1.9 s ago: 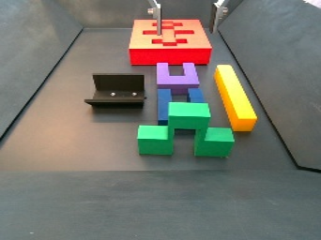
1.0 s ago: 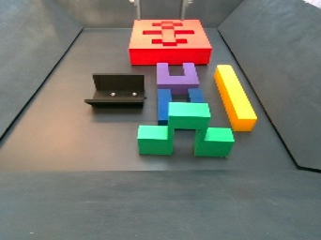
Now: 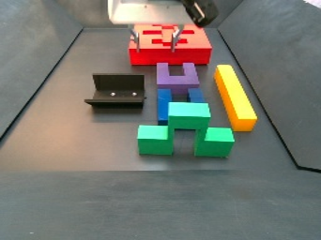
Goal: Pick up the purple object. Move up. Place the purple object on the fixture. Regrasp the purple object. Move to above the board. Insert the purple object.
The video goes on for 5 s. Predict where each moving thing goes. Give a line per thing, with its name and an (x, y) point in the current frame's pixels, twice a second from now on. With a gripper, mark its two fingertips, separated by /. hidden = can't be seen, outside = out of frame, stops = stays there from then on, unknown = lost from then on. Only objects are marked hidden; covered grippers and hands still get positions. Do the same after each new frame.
purple U-shaped block: (178, 79) (178, 79) (178, 79) (177, 79) (175, 79) (175, 80) (174, 82) (174, 71) (172, 64) (153, 49) (124, 28)
gripper: (138, 50)/(170, 51) (141, 58)/(172, 58) (141, 64)/(171, 64) (142, 70)/(172, 69) (151, 70)/(164, 70) (151, 71)/(164, 71) (149, 73)/(163, 73) (149, 57)/(164, 57) (149, 56)/(163, 56) (126, 33)/(142, 34) (97, 2)/(115, 6)

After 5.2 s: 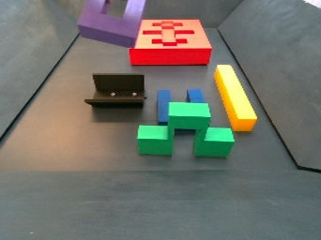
purple U-shaped block: (112, 20) (97, 25) (104, 41) (111, 56) (116, 67) (119, 74) (121, 77) stops
gripper: outside outside/(91, 0) (72, 20)/(93, 23) (84, 37)/(102, 38) (91, 51)/(109, 52) (94, 55)/(110, 57) (88, 55)/(119, 58) (79, 45)/(117, 49) (75, 26)/(115, 32) (74, 23)/(113, 29) (70, 19)/(109, 24)

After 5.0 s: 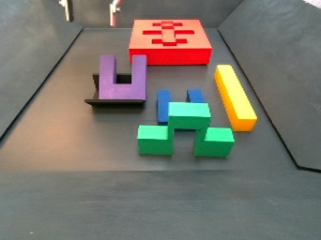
gripper: (70, 19)/(109, 24) (64, 17)/(104, 19) (70, 31)/(111, 32) (81, 42)/(120, 43) (89, 53)/(126, 53) (84, 55)/(121, 56) (88, 66)/(124, 67) (84, 70)/(120, 69) (94, 69)/(110, 69) stops

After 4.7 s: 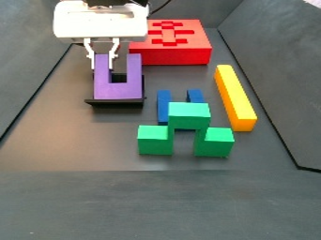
purple U-shaped block: (118, 78) (118, 74) (117, 57) hidden hidden hidden hidden hidden hidden hidden (164, 1)
gripper: (94, 69)/(110, 69) (96, 70)/(112, 69) (90, 49)/(108, 48) outside outside outside outside outside outside outside outside

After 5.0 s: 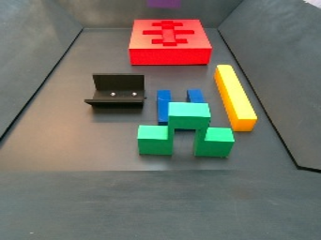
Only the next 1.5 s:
purple U-shaped block: (164, 1) (162, 5) (165, 8) (167, 12)
gripper: outside outside (147, 0)/(158, 0) (151, 2)/(162, 2)

